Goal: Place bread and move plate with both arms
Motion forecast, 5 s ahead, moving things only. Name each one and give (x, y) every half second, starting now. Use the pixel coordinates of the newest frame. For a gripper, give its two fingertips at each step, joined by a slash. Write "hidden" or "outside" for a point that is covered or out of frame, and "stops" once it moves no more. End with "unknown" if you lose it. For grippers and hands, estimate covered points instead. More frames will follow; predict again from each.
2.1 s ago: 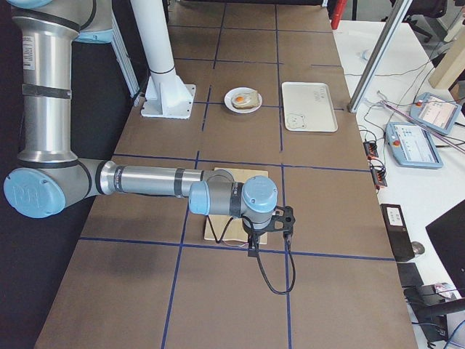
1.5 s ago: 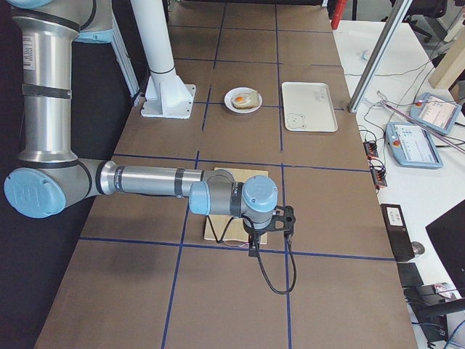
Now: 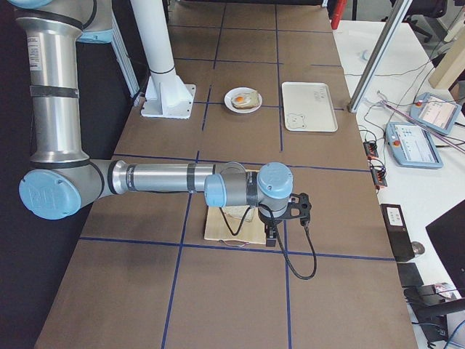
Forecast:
robot's right gripper: (269, 214)/(269, 240) (268, 211)/(266, 237) (257, 202)/(254, 226) (244, 196)/(240, 217) (240, 198)/(235, 218) (239, 204)/(234, 224) (238, 207)/(234, 223) (238, 209)/(235, 223) (237, 214)/(236, 218) (237, 211)/(237, 213) (238, 199)/(238, 200)

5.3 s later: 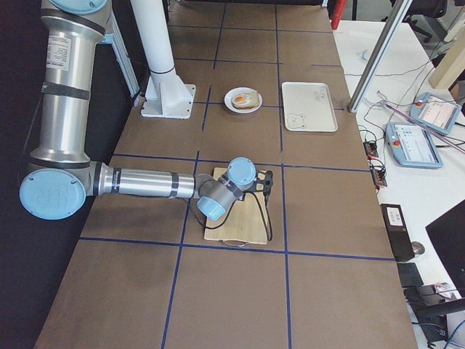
bread slice: hidden hidden (267, 112) (257, 104) (247, 97) stops
robot's left gripper: outside outside outside outside outside outside outside outside outside outside outside/(266, 3)
robot's right gripper: (245, 185)/(244, 186) (263, 154)/(263, 155) (271, 115)/(271, 115) (258, 89)/(258, 90) (247, 86)/(247, 86) (243, 94)/(243, 94) (243, 97)/(243, 98) (244, 99)/(244, 99) (245, 96)/(246, 103) (252, 89)/(252, 106) (265, 91)/(265, 109)

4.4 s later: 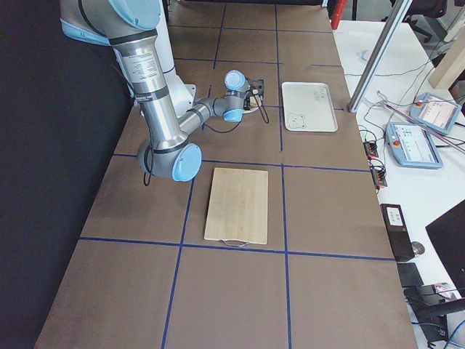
robot's left gripper: outside outside/(264, 0) (268, 10)/(267, 14) (266, 28)/(268, 29) (261, 47)/(265, 43) (252, 62)/(256, 56) (247, 80)/(251, 76) (244, 86)/(247, 83) (240, 89)/(243, 87) (240, 92)/(242, 91) (239, 94)/(241, 93)
robot's right gripper: (249, 90)/(249, 105) (262, 90)/(262, 107) (265, 101)/(267, 117) (264, 115)/(267, 130) (266, 128)/(272, 144) (265, 132)/(271, 151) stops

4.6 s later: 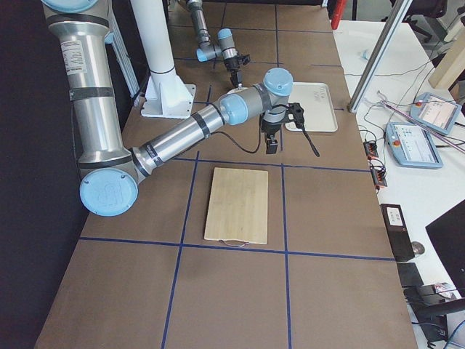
bread slice: hidden hidden hidden (249, 91) (266, 86) (288, 86) (307, 93) (311, 97) stops
white plate with egg toast: (243, 100) (243, 99) (243, 98) (246, 96) (263, 90) (285, 91) (303, 98) (307, 102) stops
robot's left gripper: (239, 93)/(241, 92) (239, 95)/(240, 94) (239, 94)/(239, 94) (238, 91)/(239, 91) (251, 87)/(251, 86) (279, 84)/(280, 84) (292, 94)/(292, 94) (295, 98)/(297, 97) (297, 90)/(306, 87) (295, 64)/(306, 63) (289, 33)/(296, 35)
robot's right gripper: (264, 133)/(269, 153) (266, 134)/(270, 154) (266, 134)/(270, 154) (266, 136)/(270, 156) (267, 142)/(269, 163) (269, 148)/(270, 169) (268, 161)/(270, 183) (262, 176)/(265, 199) (262, 178)/(265, 200) (260, 180)/(263, 203) (255, 190)/(256, 214)

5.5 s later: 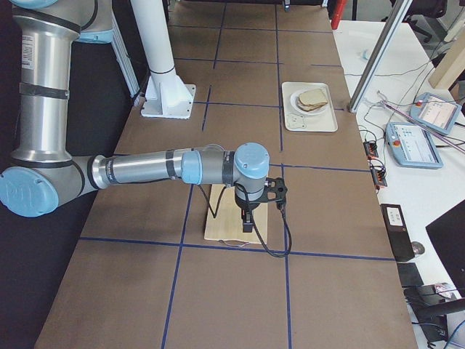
robot's left gripper: (285, 9)/(287, 13) outside outside outside outside stops
robot's right gripper: (246, 202)/(247, 227) (236, 214)/(237, 239) stops

